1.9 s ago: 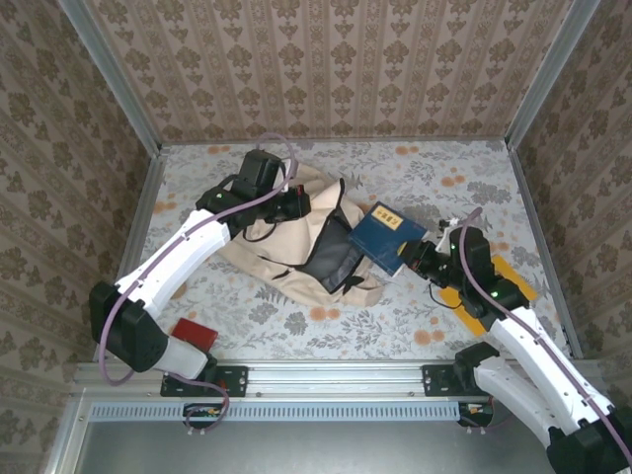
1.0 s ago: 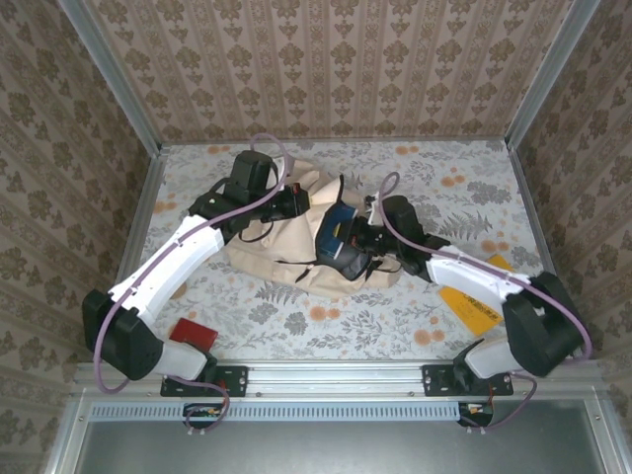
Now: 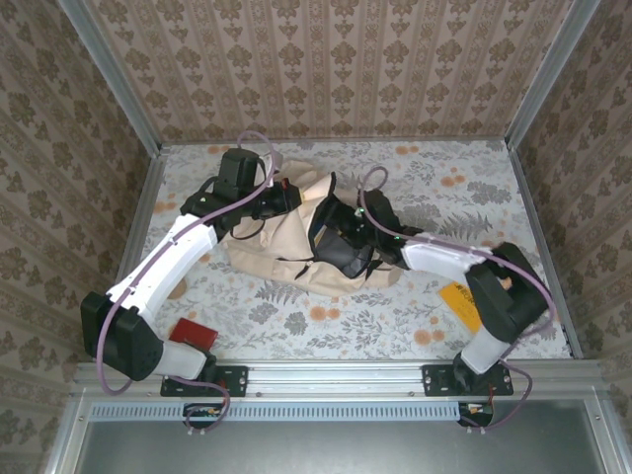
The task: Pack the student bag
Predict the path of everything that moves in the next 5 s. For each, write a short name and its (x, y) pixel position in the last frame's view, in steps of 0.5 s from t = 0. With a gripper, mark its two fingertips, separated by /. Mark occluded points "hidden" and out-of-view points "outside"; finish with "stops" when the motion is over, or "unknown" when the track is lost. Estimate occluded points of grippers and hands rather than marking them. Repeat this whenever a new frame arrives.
yellow illustrated book: (488, 294) (488, 294) (488, 294) (479, 290) (447, 278) (429, 272) (429, 272) (429, 272) (428, 271) (427, 270) (426, 265)
robot's left gripper: (301, 198)/(301, 198) (304, 209)/(304, 209) (317, 238)/(329, 240) (321, 234)/(345, 239) (337, 240)/(361, 245) (368, 243)/(389, 248) (394, 254)/(410, 255) (401, 260)/(411, 259) (401, 262)/(408, 261) (401, 262)/(407, 261) (394, 251)/(410, 251)
robot's right gripper: (321, 214)/(336, 227) (408, 219)/(433, 238) (466, 252)/(493, 276) (454, 263)/(479, 285) (403, 251)/(427, 268) (427, 250)/(452, 267) (442, 268)/(461, 281) (440, 272)/(456, 282) (442, 271)/(454, 278) (443, 267)/(450, 271) (445, 259)/(446, 259)

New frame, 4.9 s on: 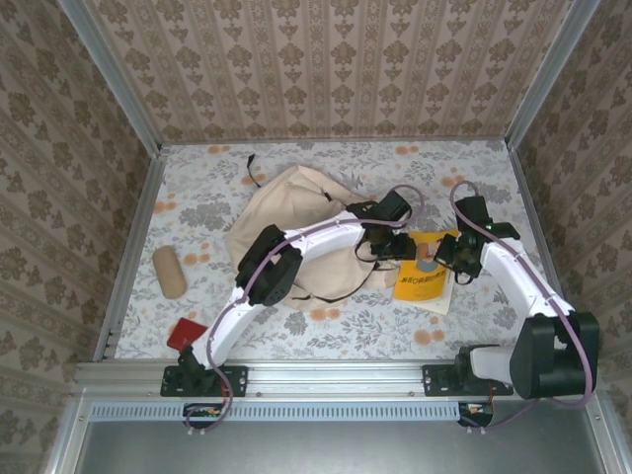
yellow illustrated book: (427, 269) (425, 252) (391, 227) (381, 220) (374, 215) (372, 215) (362, 209) (349, 190) (347, 182) stops
robot's left gripper: (397, 258)/(410, 258) (365, 213)/(387, 210) (337, 229)/(357, 217) (352, 219)/(363, 203) (359, 221)/(370, 204) (354, 216)/(360, 206) (347, 205)/(348, 203) (328, 187)/(330, 184) (328, 178)/(329, 175) (328, 183)/(329, 180) (328, 186)/(329, 182)
robot's right gripper: (447, 263)/(447, 263) (438, 239)/(439, 240) (410, 216)/(410, 216) (396, 207)/(396, 207) (394, 204)/(394, 204) (396, 208)/(396, 209) (394, 208)/(406, 223) (374, 213)/(380, 239) (357, 204)/(357, 228) (360, 199)/(359, 216) (366, 201)/(366, 208)

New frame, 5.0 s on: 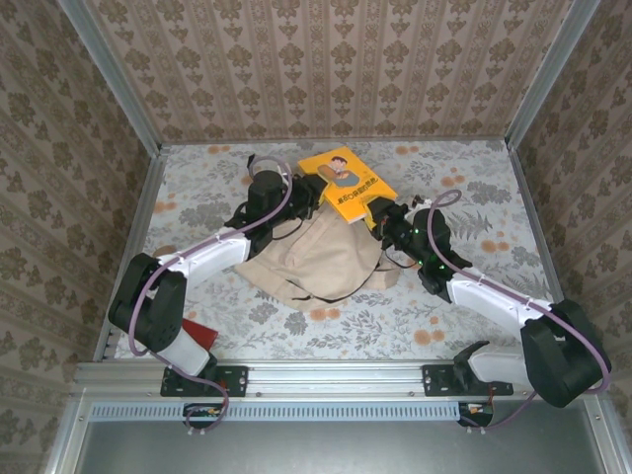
yellow illustrated book: (348, 184) (386, 198) (406, 203) (426, 209) (440, 214) (418, 221) (396, 228) hidden hidden hidden hidden
robot's left gripper: (328, 186)/(329, 183) (322, 218)/(334, 203) (332, 243)/(354, 241) (339, 254)/(362, 260) (348, 254)/(355, 256) (344, 236)/(344, 236) (318, 204)/(318, 204) (320, 199)/(320, 199) stops
robot's right gripper: (366, 201)/(366, 208) (398, 211)/(400, 215) (444, 221)/(447, 225) (447, 226)/(449, 230) (447, 227)/(449, 231) (447, 231)/(449, 235) (418, 239)/(421, 241) (387, 246)/(390, 249) (359, 233)/(362, 235) (326, 225)/(329, 228) (310, 216)/(319, 224)

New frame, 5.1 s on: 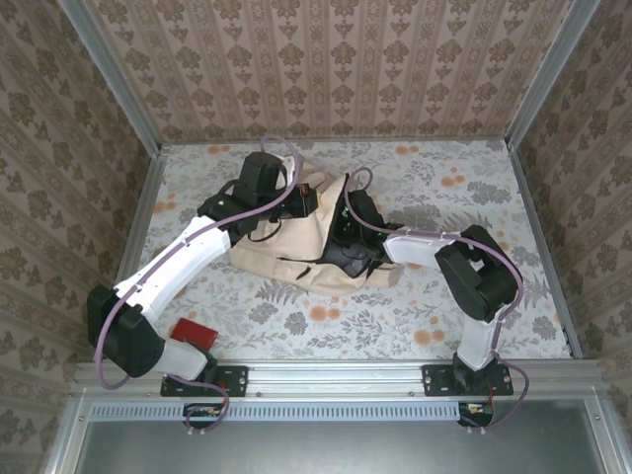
beige backpack: (308, 232) (308, 232) (317, 222) (329, 226) (331, 224) (331, 224) (331, 224) (331, 224) (331, 224) (331, 221) (330, 217)
robot's left gripper: (317, 199)/(317, 199) (315, 200)/(315, 200) (345, 182)/(345, 182) (334, 191)/(354, 186) (289, 229)/(311, 220) (288, 258)/(303, 249) (287, 261)/(297, 253) (287, 262)/(297, 254) (287, 262)/(296, 255) (287, 262)/(297, 255) (293, 260)/(301, 252)
robot's right gripper: (312, 217)/(323, 227) (362, 221)/(377, 235) (398, 242)/(415, 253) (377, 263)/(396, 265) (349, 272)/(366, 273) (351, 280)/(366, 282) (347, 277)/(356, 279) (347, 276)/(361, 279) (355, 274)/(356, 275) (377, 263)/(377, 263) (400, 259)/(401, 259)

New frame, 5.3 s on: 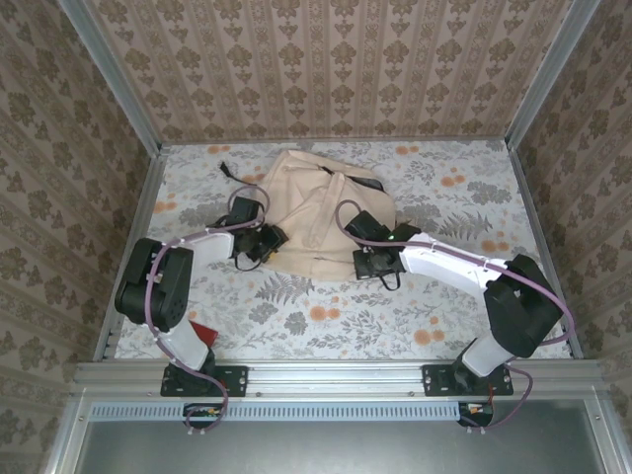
beige backpack: (325, 216) (314, 220) (305, 222) (306, 222) (307, 222) (307, 222) (306, 219) (297, 214) (291, 212) stops
robot's left gripper: (275, 251)/(284, 243) (251, 259)/(264, 244) (289, 276)/(300, 262) (295, 277)/(305, 266) (294, 276)/(302, 268) (296, 272)/(298, 270) (295, 269)/(296, 268) (258, 252)/(259, 252) (255, 267)/(269, 255) (276, 276)/(283, 269) (289, 255)/(291, 253)
robot's right gripper: (369, 267)/(369, 267) (305, 268)/(306, 268) (319, 275)/(320, 275) (333, 286)/(334, 286) (342, 292)/(343, 292) (357, 280)/(358, 280) (369, 268)/(369, 268) (322, 278)/(322, 278) (305, 279)/(323, 276) (317, 278)/(341, 278) (312, 275)/(333, 273)

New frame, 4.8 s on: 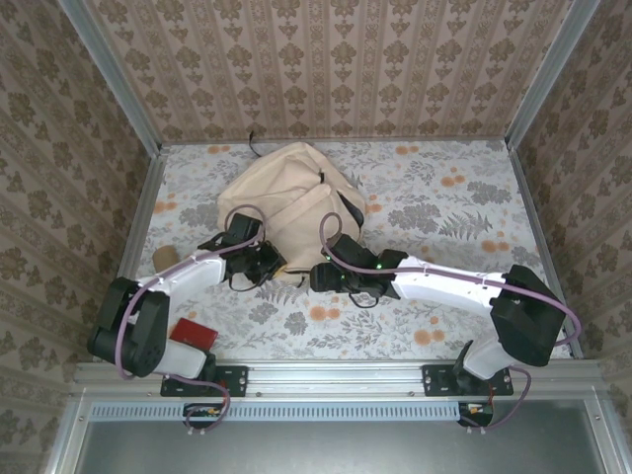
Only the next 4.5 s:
beige backpack: (292, 211) (294, 208) (294, 207) (294, 208) (293, 209) (293, 211) (295, 218) (308, 232) (323, 229) (321, 228)
robot's left gripper: (282, 267)/(284, 266) (290, 251)/(292, 250) (289, 251)/(291, 249) (288, 253)/(288, 252) (283, 260)/(283, 259) (280, 259)/(280, 259) (277, 251)/(277, 251) (290, 243)/(290, 242) (296, 231)/(297, 231) (242, 237)/(260, 226)
robot's right gripper: (316, 279)/(339, 278) (307, 270)/(322, 267) (307, 266)/(315, 264) (319, 264)/(319, 264) (351, 261)/(352, 261) (353, 257)/(354, 257) (329, 279)/(330, 279) (307, 300)/(307, 300) (300, 293)/(301, 293) (298, 289)/(299, 289)

